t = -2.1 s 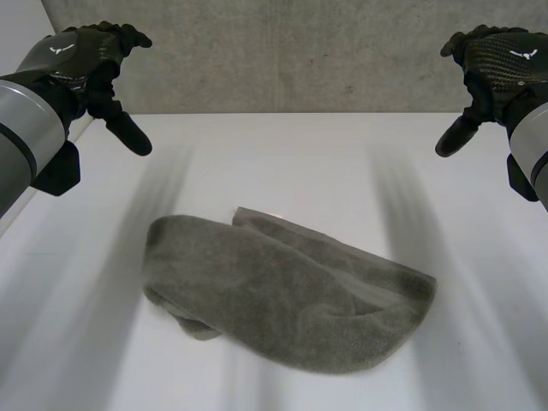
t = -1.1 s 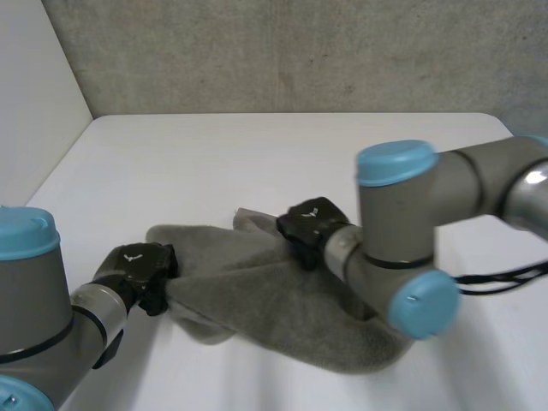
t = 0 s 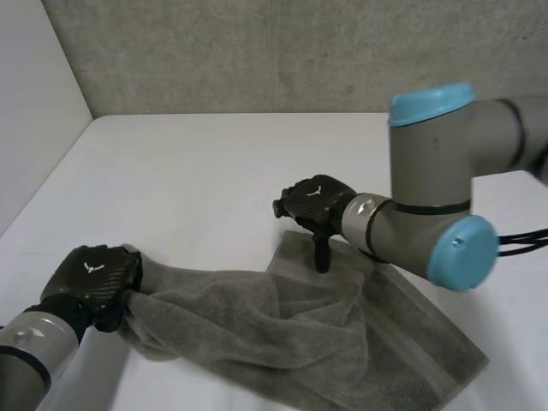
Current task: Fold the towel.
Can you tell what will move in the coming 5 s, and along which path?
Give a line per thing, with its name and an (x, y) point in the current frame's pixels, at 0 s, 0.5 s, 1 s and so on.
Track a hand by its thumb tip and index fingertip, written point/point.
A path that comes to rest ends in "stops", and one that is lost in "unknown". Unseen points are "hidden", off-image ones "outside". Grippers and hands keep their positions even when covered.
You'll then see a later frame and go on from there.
grey towel: (308, 332) (287, 334) (287, 331) (284, 322) (259, 201) (237, 90) (261, 218) (295, 243) (295, 245) (300, 245) (331, 244)
left hand: (122, 315)/(137, 286) (103, 293)/(116, 269) (100, 288)/(113, 264) (102, 281)/(115, 259) (84, 187)/(94, 161) (77, 139)/(86, 90) (128, 324)/(148, 238) (152, 218)/(166, 140) (205, 216)/(223, 179) (203, 225)/(211, 212) (173, 189)/(182, 173)
right hand: (322, 270)/(277, 214) (311, 273)/(275, 239) (312, 259)/(274, 218) (314, 247)/(283, 213) (355, 130)/(339, 113) (407, 74)/(394, 63) (396, 247)/(372, 222) (463, 276)/(437, 250) (455, 283)/(427, 259) (457, 279)/(430, 256) (467, 217)/(442, 194)

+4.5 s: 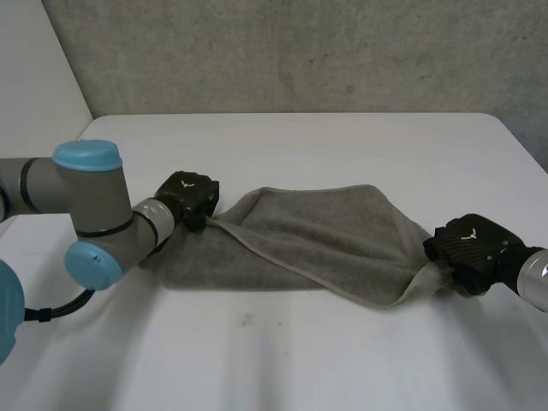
grey towel: (300, 245) (331, 244) (351, 255) (248, 30) (280, 216) (284, 216) (288, 212) (295, 207) (304, 199) (304, 201) (301, 120)
left hand: (203, 225)/(211, 212) (173, 189)/(182, 173) (158, 174)/(170, 159) outside (154, 262)/(163, 247) (149, 248)/(158, 232) (149, 244)/(159, 224) (160, 264)/(173, 226) (141, 240)/(150, 219) (86, 161)/(103, 130) (95, 72)/(107, 46)
right hand: (457, 279)/(430, 256) (467, 217)/(442, 194) (456, 188)/(434, 171) outside (398, 270)/(377, 243) (396, 276)/(376, 251) (416, 255)/(399, 231) (469, 235)/(456, 208) (474, 228)/(460, 199) (545, 152)/(524, 118) (512, 47)/(496, 20)

